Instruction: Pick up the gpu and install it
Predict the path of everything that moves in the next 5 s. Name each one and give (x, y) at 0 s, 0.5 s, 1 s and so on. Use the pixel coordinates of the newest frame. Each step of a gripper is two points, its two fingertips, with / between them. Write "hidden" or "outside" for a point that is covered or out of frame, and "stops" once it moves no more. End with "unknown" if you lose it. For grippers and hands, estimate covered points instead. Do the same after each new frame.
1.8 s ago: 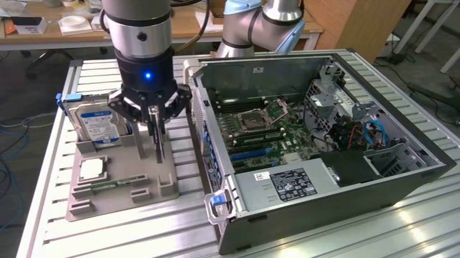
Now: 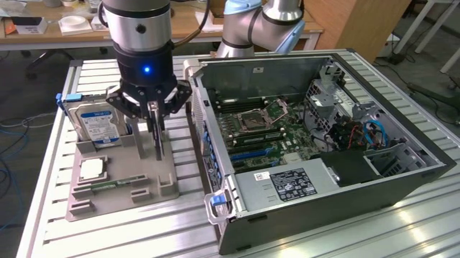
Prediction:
graphics card with metal bracket: (156, 130) (156, 129) (156, 128) (155, 126) (155, 125) (155, 124) (155, 122) (155, 121) (154, 120) stops
black two-finger gripper: (150, 132)/(163, 130) (150, 131)/(163, 129) (150, 130)/(163, 128) (150, 129)/(163, 127) (150, 128)/(162, 126) (149, 127)/(162, 125) (149, 125)/(162, 124) (149, 124)/(162, 123) stops

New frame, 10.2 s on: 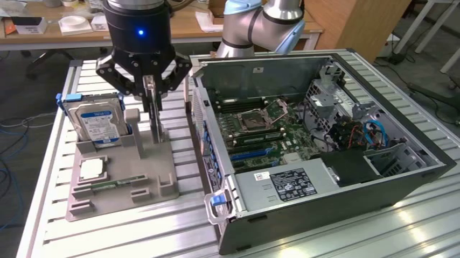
graphics card with metal bracket: (152, 108) (152, 107) (152, 106) (152, 105) (152, 104) (151, 103) (151, 101) (151, 99) (151, 97) stops
black two-finger gripper: (147, 112)/(160, 110) (146, 111)/(160, 109) (146, 110)/(160, 108) (146, 109)/(160, 108) (146, 108)/(160, 107) (145, 107)/(160, 106) (145, 106)/(160, 104) (145, 104)/(159, 103) (144, 102)/(159, 101) stops

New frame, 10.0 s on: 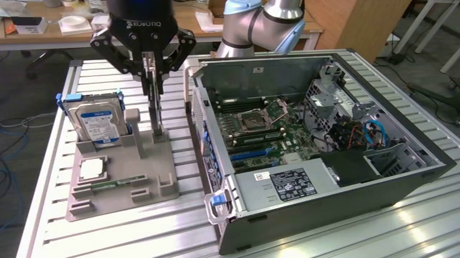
graphics card with metal bracket: (152, 89) (155, 89) (158, 89) (162, 88) (166, 88) (170, 87) (170, 86) (170, 86) (170, 85) stops
black two-finger gripper: (146, 95)/(161, 94) (148, 95)/(163, 94) (150, 94)/(165, 94) (154, 94)/(169, 93) (158, 94)/(173, 93) (162, 93)/(177, 92) (162, 92)/(177, 92) (162, 92)/(177, 91) (162, 91)/(178, 90) stops

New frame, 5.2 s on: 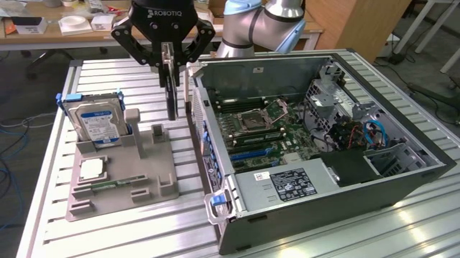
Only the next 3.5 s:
graphics card with metal bracket: (170, 81) (173, 80) (177, 80) (181, 80) (184, 80) (187, 80) (189, 80) (192, 80)
black two-finger gripper: (162, 87)/(178, 86) (166, 87)/(181, 86) (169, 86)/(184, 86) (173, 86)/(188, 85) (176, 86)/(191, 85) (179, 86)/(194, 85) (181, 86)/(196, 85) (184, 86)/(198, 85)

